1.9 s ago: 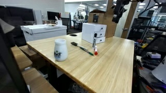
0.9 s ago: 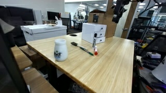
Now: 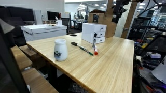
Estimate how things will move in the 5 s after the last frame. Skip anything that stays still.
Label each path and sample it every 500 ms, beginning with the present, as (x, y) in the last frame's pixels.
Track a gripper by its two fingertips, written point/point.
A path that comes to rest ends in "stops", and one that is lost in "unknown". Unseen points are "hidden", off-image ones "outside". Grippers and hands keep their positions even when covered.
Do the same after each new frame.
black-capped marker: (95, 41) (95, 41) (95, 41) (95, 41) (95, 41) (95, 41) (95, 42) (94, 42) (87, 33) (80, 24) (69, 17)
gripper: (116, 23)/(113, 22) (109, 26)/(107, 25) (105, 29)/(103, 30) (101, 32)/(100, 34) (98, 34)/(96, 36) (95, 36)/(93, 38) (96, 37)/(95, 39) (96, 38)/(95, 38) (93, 34)/(93, 34) (86, 19)/(86, 18) (73, 8)/(72, 7)

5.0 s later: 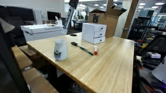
black-capped marker: (69, 17) (62, 13) (64, 17) (65, 21) (66, 24) (66, 29) (70, 34) (78, 36) (85, 36) (86, 40) (86, 43)
white jar with black lettering: (61, 50) (61, 50) (61, 50) (61, 50) (61, 50) (61, 50) (66, 50) (75, 49) (82, 48) (83, 48) (84, 48)
gripper: (73, 8)/(72, 7) (66, 5)/(65, 3) (67, 11)/(67, 10) (68, 16)/(68, 16) (69, 19)/(68, 19) (68, 22)/(67, 23) (71, 27)/(71, 28) (79, 31)/(79, 32) (86, 31)/(86, 32) (89, 28)/(88, 29) (91, 20)/(89, 20)

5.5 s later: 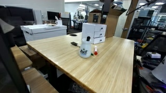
gripper: (102, 24)/(103, 24) (105, 31)/(112, 33) (101, 40)/(112, 42) (94, 44)/(106, 47) (91, 45)/(103, 47) (91, 45)/(102, 48) (92, 46)/(103, 49) (92, 46)/(103, 49) (92, 49)/(103, 53) (91, 52)/(102, 55) (92, 53)/(98, 55)

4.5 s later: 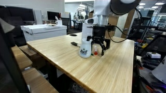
black-capped marker: (86, 46) (86, 46) (86, 46) (85, 46) (84, 46) (82, 46) (80, 46) (79, 46) stops
red-capped marker: (96, 50) (96, 50) (95, 50) (96, 50) (96, 50) (95, 49) (93, 45) (90, 43) (88, 37) (86, 30) (80, 24)
white jar with black lettering: (85, 48) (85, 48) (85, 48) (84, 48) (83, 49) (82, 49) (79, 49) (78, 49) stops
gripper: (91, 52)/(102, 55) (92, 53)/(98, 55) (93, 54)/(95, 55) (92, 54)/(95, 55) (91, 53)/(93, 53) (88, 49)/(90, 49) (85, 44)/(86, 44) (82, 41)/(84, 41) (80, 33)/(81, 33) (78, 24)/(78, 24) (71, 15)/(72, 14)

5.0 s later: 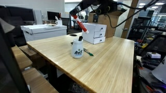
red-capped marker: (80, 24) (77, 23) (74, 23) (72, 24) (72, 26) (72, 29) (72, 31) (73, 34) (75, 38) (77, 43) (78, 45)
gripper: (71, 15)/(72, 14) (67, 11)/(68, 10) (64, 9)/(65, 8) (63, 13)/(64, 12) (63, 15)/(64, 14) (63, 18)/(64, 17) (64, 21)/(65, 20) (65, 23)/(65, 23) (69, 29)/(69, 29) (72, 33)/(73, 33) (75, 35)/(77, 37)

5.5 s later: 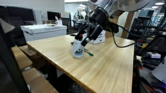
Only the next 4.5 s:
black-capped marker: (79, 46) (79, 45) (80, 43) (81, 42) stops
red-capped marker: (79, 45) (80, 44) (81, 43) (82, 42) stops
white jar with black lettering: (78, 48) (79, 47) (80, 46) (81, 44) stops
green pen: (87, 52) (88, 51) (89, 51) (91, 50) stops
gripper: (76, 40)/(82, 45) (82, 43)/(88, 50) (82, 35)/(90, 42) (81, 26)/(89, 33) (87, 27)/(93, 33) (89, 30)/(91, 33) (90, 35)/(88, 37) (94, 39)/(92, 43) (96, 41)/(94, 45) (98, 46)/(96, 52)

